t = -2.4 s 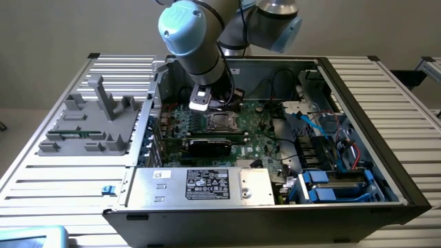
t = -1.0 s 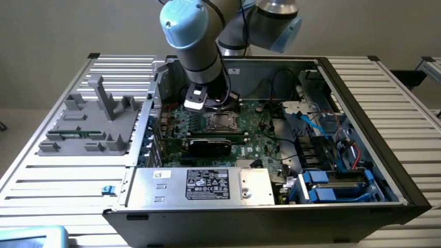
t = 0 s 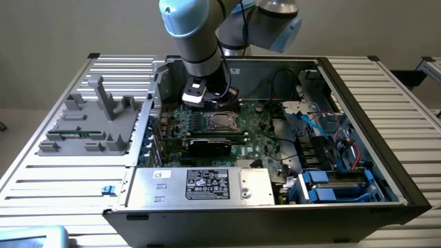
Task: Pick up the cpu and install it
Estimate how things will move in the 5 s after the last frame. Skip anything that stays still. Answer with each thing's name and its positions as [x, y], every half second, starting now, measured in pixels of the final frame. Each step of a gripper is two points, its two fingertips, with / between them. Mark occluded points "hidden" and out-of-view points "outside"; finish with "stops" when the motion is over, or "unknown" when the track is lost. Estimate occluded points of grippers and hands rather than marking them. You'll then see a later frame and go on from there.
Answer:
gripper: [219, 109]/[219, 109] [219, 106]/[219, 106] [219, 106]/[219, 106] [215, 109]/[215, 109] [213, 112]/[214, 112] [212, 113]/[213, 113] [212, 115]/[212, 115] [211, 114]/[212, 114] [211, 111]/[211, 111] [210, 107]/[211, 107] [210, 103]/[210, 103]

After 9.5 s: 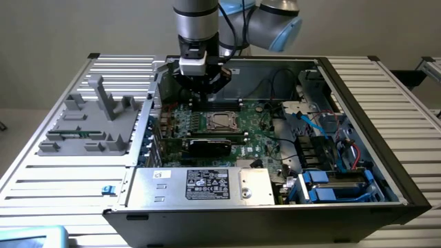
gripper: [205, 103]/[205, 103] [205, 106]/[205, 106] [206, 108]/[206, 108] [206, 109]/[207, 109] [208, 113]/[208, 113] [207, 114]/[207, 114] [205, 115]/[206, 115] [206, 115]/[207, 115] [208, 117]/[208, 117] stops

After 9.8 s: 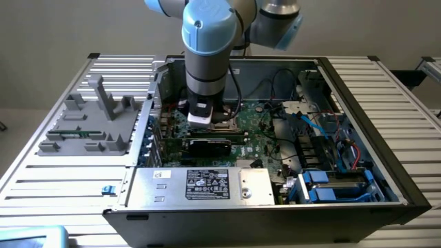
gripper: [204, 127]/[204, 127] [204, 127]/[204, 127] [204, 127]/[204, 127] [204, 127]/[204, 127] [204, 127]/[204, 127] [202, 123]/[202, 123] [201, 117]/[201, 117] [204, 112]/[204, 112] [208, 112]/[208, 112] [208, 116]/[208, 116] [209, 119]/[209, 119]

